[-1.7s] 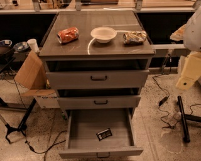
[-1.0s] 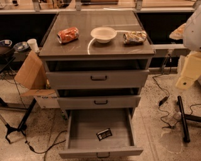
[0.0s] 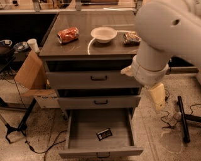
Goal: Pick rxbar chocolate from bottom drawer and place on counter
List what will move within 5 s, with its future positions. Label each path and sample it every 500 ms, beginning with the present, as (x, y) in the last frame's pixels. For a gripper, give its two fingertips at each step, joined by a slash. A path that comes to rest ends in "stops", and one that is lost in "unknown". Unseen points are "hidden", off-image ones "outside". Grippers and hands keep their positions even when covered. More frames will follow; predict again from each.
robot gripper with yellow fingers: (121, 72)/(159, 112) (113, 87)/(156, 114) (105, 101)/(153, 115) (99, 103)/(144, 109) (94, 106)/(135, 104) (91, 109)/(128, 101) (93, 114)/(122, 102) (92, 116)/(121, 104) (90, 122)/(118, 110) (88, 128)/(115, 115) (85, 132)/(112, 120)

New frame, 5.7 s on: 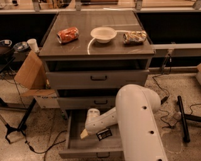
robot gripper with yellow fingers: (81, 138)/(109, 126) (82, 137)/(109, 125) (83, 133)/(110, 123) (86, 130)/(113, 120) (90, 131)/(117, 121) (95, 135)/(121, 125) (95, 137)/(121, 127) (93, 138)/(119, 128) (92, 139)/(117, 129) (88, 136)/(113, 127) (87, 134)/(112, 125)

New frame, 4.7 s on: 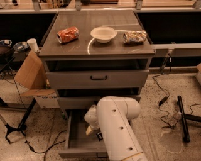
robot gripper with yellow fingers: (87, 135)/(112, 126) (87, 134)/(112, 125) (87, 134)/(113, 126) (88, 135)/(113, 126) (89, 136)/(114, 128) (90, 138)/(115, 129) (91, 139)/(115, 130) (92, 139)/(115, 131) (94, 139)/(114, 131) (96, 138)/(111, 132) (98, 137)/(109, 133)

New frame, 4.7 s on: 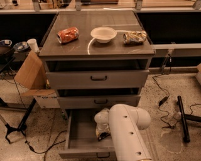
black rxbar chocolate bar: (104, 135) (104, 135) (104, 135) (107, 134) (110, 132) (114, 130) (119, 126) (124, 120) (128, 112) (129, 105) (126, 94)
robot gripper with yellow fingers: (98, 137)/(109, 133) (98, 137)/(109, 133) (99, 138)/(110, 133) (101, 136)/(112, 131) (104, 135)/(116, 130) (108, 133)/(120, 128) (112, 129)/(125, 123) (117, 122)/(130, 117) (120, 115)/(133, 108) (120, 109)/(134, 101) (117, 98)/(132, 90)

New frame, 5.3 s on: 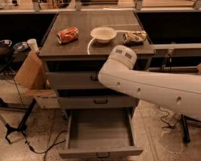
black rxbar chocolate bar: (124, 86) (114, 72) (104, 59) (94, 48) (83, 41) (82, 33) (78, 30) (76, 32) (76, 35) (76, 37) (74, 39)
robot gripper with yellow fingers: (115, 90)/(130, 82) (104, 77)/(120, 68) (94, 63)/(110, 54) (83, 53)/(100, 43) (73, 47)/(90, 36) (72, 38)/(87, 27) (68, 33)/(85, 24) (66, 35)/(82, 26) (67, 39)/(83, 29) (67, 42)/(83, 31) (65, 43)/(82, 32)

